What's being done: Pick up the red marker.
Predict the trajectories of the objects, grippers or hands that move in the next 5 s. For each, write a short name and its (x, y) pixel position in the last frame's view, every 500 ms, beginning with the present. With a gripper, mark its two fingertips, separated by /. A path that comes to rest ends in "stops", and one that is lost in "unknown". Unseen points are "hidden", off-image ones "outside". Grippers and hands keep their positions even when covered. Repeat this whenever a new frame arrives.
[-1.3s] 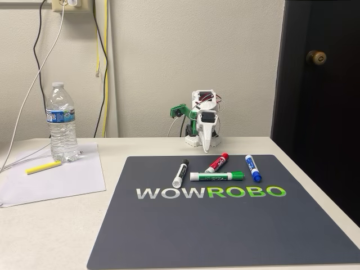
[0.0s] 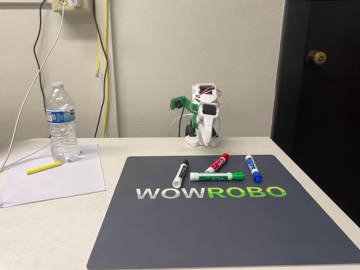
red marker: (217, 164) (217, 164) (217, 164) (217, 164) (217, 164) (217, 164) (214, 159) (218, 138) (223, 117) (218, 102) (213, 100)
white robot gripper: (206, 144)/(206, 146) (211, 146)/(213, 145) (210, 150)/(213, 149) (212, 156)/(225, 155) (211, 161)/(227, 162) (209, 166)/(224, 167) (209, 162)/(217, 163) (214, 140)/(219, 139) (219, 119)/(222, 114) (212, 106)/(213, 98) (207, 104)/(207, 95)

